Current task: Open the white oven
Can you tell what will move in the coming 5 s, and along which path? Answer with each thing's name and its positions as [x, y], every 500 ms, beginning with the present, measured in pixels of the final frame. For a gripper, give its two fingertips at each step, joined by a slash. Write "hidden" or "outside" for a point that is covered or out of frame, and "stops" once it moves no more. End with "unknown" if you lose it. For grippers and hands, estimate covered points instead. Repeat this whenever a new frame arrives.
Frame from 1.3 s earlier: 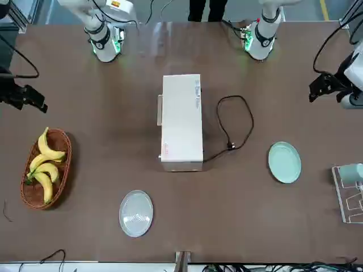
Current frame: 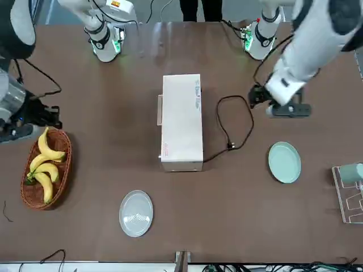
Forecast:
white oven door: [161, 117] [161, 117] [161, 117] [161, 117] [160, 117] [157, 118] [154, 118] [153, 121] [151, 125] stops
left gripper: [58, 108]/[61, 127] [117, 120]/[121, 137] [145, 107]/[148, 123] [153, 105]/[155, 119] [158, 105]/[159, 116] [153, 108]/[153, 118] [147, 110]/[147, 121] [129, 118]/[130, 130] [109, 126]/[110, 140] [79, 131]/[81, 146] [51, 122]/[54, 134]
right gripper: [252, 109]/[250, 104] [213, 104]/[211, 100] [191, 104]/[189, 101] [190, 106]/[188, 103] [189, 108]/[187, 105] [189, 108]/[187, 105] [189, 108]/[187, 105] [188, 107]/[187, 104] [187, 106]/[186, 103] [204, 110]/[201, 106] [240, 112]/[238, 107]

